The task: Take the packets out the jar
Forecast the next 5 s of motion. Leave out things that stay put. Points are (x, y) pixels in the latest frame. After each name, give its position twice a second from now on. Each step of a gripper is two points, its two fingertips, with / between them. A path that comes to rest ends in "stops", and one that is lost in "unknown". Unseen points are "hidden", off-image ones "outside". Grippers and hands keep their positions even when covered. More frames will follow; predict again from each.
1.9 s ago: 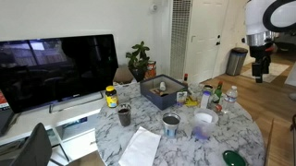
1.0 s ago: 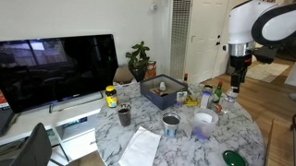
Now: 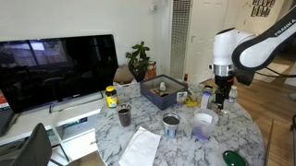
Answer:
translucent plastic jar with blue base: (204, 124) (204, 124) (204, 124) (205, 123) (208, 121) (213, 106) (214, 97) (218, 87) (220, 77) hidden (222, 40)
dark red candy packet: (200, 132) (200, 132) (200, 132) (201, 131) (205, 130) (212, 112) (213, 100) (216, 89) (219, 78) hidden hidden
pink-red candy packet: (203, 133) (203, 133) (203, 133) (205, 132) (209, 130) (216, 112) (217, 100) (221, 89) (223, 78) hidden hidden
gripper: (226, 99)/(221, 108) (220, 103)/(214, 111) (216, 108)/(209, 115) (214, 115)/(211, 118) (214, 115)/(213, 116) (220, 95)/(219, 96) (221, 84)/(220, 85) (223, 76)/(223, 77) (226, 64)/(226, 65) (226, 51)/(225, 52) (225, 35)/(224, 36)

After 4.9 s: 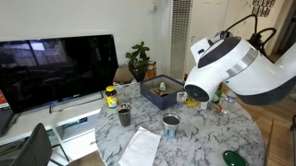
translucent plastic jar with blue base: (222, 42) (221, 28) (220, 39) (207, 59) (199, 73) (193, 80) (186, 93) (186, 103) (187, 108) (189, 113) (187, 115)
gripper: (225, 37)/(224, 38) (225, 23)/(224, 24) (223, 34)/(223, 35) (210, 50)/(210, 51) (203, 60)/(202, 61) (194, 71)/(194, 72) (187, 85)/(187, 86) (188, 92)/(188, 93) (191, 100)/(191, 101) (193, 106)/(193, 106) (193, 107)/(192, 107)

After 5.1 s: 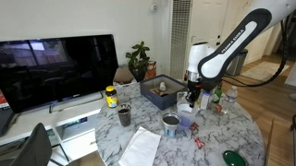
metal cup with blue label: (171, 125) (171, 125) (171, 125) (171, 125) (171, 125) (171, 125) (171, 125) (171, 125) (170, 125) (170, 125) (167, 114)
gripper: (192, 107)/(192, 107) (191, 107)/(191, 108) (190, 103)/(186, 105) (188, 97)/(178, 100) (187, 99)/(176, 102) (191, 104)/(178, 105) (190, 110)/(176, 112) (187, 116)/(174, 118) (184, 121)/(175, 122) (179, 122)/(178, 122) (176, 114)/(175, 114)

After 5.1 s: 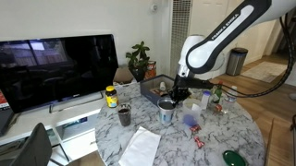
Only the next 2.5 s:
metal cup with blue label: (166, 110) (178, 87) (191, 91) (192, 98) (192, 105) (192, 112)
gripper: (175, 107)/(174, 107) (187, 82)/(186, 82) (200, 86)/(199, 86) (203, 96)/(201, 96) (201, 92)/(193, 93) (201, 84)/(191, 84)

